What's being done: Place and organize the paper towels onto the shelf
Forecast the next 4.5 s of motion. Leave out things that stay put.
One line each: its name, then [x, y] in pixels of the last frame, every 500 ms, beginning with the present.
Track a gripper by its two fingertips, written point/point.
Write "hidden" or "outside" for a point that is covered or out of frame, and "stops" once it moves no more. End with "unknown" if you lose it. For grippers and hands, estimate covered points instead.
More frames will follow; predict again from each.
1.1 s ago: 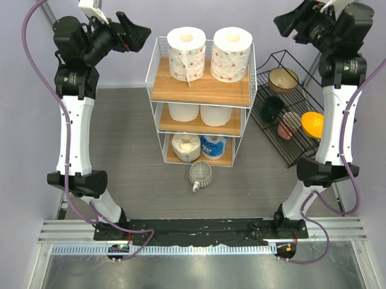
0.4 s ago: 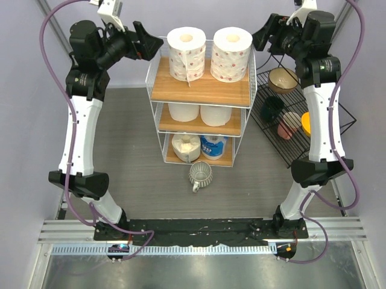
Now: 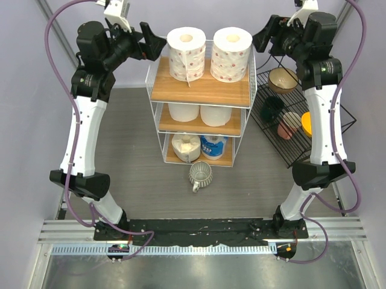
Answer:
floral paper towel roll: [230, 54] [230, 54] [229, 56] [224, 58] [222, 60] stops
robot's left gripper: [143, 35]/[166, 40] [139, 35]/[162, 38] [154, 37]/[177, 41] [149, 39]/[173, 44] [145, 42]/[170, 47] [141, 38]/[167, 42] [108, 48]/[137, 45] [95, 129]/[120, 121] [99, 162]/[121, 153] [99, 165]/[120, 156]
robot's right gripper: [252, 38]/[271, 38] [249, 41]/[268, 40] [245, 46]/[264, 44] [240, 49]/[259, 46] [239, 51]/[258, 48] [248, 39]/[269, 38] [285, 46]/[309, 51] [293, 107]/[312, 115] [282, 147]/[298, 152] [280, 151]/[296, 157]

